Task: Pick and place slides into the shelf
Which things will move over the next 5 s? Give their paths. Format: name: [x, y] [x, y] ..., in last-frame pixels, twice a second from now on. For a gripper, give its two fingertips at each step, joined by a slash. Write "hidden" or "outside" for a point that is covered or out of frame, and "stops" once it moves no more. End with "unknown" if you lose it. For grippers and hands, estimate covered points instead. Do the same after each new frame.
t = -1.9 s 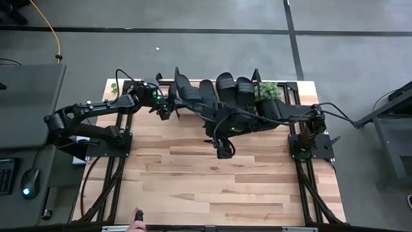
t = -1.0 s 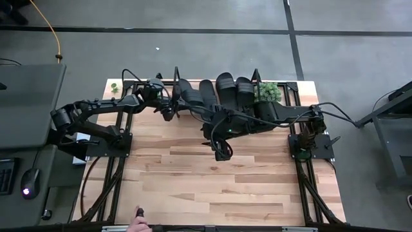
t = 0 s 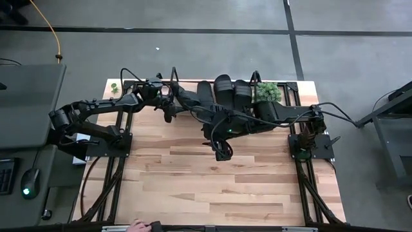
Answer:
dark gray slide sandal: [189, 103] [184, 105] [180, 106] [180, 106] [180, 106] [180, 106] [180, 106] [180, 106] [181, 106] stops
robot's left gripper: [190, 101]/[187, 110] [188, 112]/[183, 123] [193, 112]/[189, 124] [174, 103]/[175, 116] [171, 116]/[171, 125] [173, 119]/[173, 127] stops
robot's right gripper: [203, 144]/[202, 132] [204, 143]/[202, 131] [203, 140]/[202, 128] [201, 134]/[200, 123] [200, 119]/[201, 110] [194, 119]/[195, 110] [188, 118]/[189, 110] [186, 113]/[187, 106] [186, 111]/[187, 109] [190, 105]/[190, 105] [194, 104]/[194, 104]

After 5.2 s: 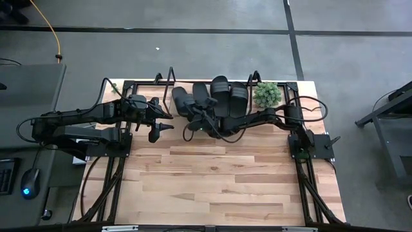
robot's right gripper: [194, 104]/[194, 104] [190, 110]/[190, 110] [183, 118]/[184, 116] [184, 119]/[184, 119] [185, 112]/[185, 112] [183, 114]/[183, 114] [184, 116]/[184, 116] [184, 112]/[184, 112] [185, 109]/[185, 109] [183, 115]/[183, 115] [176, 122]/[176, 122]

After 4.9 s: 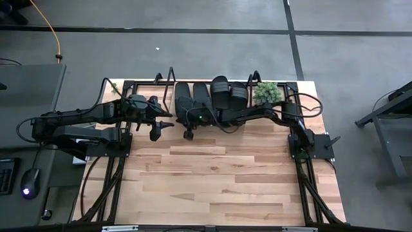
robot's left gripper: [172, 116]/[173, 123] [172, 119]/[173, 126] [178, 118]/[179, 125] [185, 118]/[185, 126] [185, 119]/[184, 127] [185, 118]/[184, 126] [172, 118]/[170, 127] [155, 116]/[153, 125] [156, 115]/[154, 124] [158, 115]/[157, 123] [155, 117]/[153, 126]
robot's right gripper: [176, 121]/[176, 121] [178, 130]/[178, 130] [181, 143]/[181, 143] [187, 142]/[187, 142] [188, 140]/[188, 140] [191, 137]/[191, 137] [202, 137]/[202, 137] [234, 127]/[234, 127] [258, 118]/[258, 118] [267, 123]/[267, 123] [272, 128]/[272, 128]

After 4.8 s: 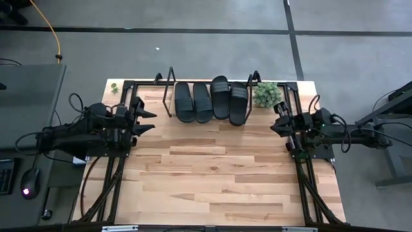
robot's left gripper: [158, 116]/[156, 125] [152, 118]/[150, 127] [152, 124]/[149, 133] [156, 127]/[153, 135] [157, 128]/[155, 136] [158, 128]/[155, 136] [159, 128]/[157, 136] [159, 129]/[157, 137] [161, 130]/[158, 138] stops
robot's right gripper: [270, 127]/[270, 127] [272, 132]/[272, 132] [270, 135]/[270, 135] [264, 130]/[264, 130] [263, 130]/[263, 130] [264, 131]/[264, 131] [261, 132]/[261, 132] [266, 132]/[266, 132] [264, 134]/[264, 134] [262, 137]/[262, 137] [257, 131]/[257, 131]

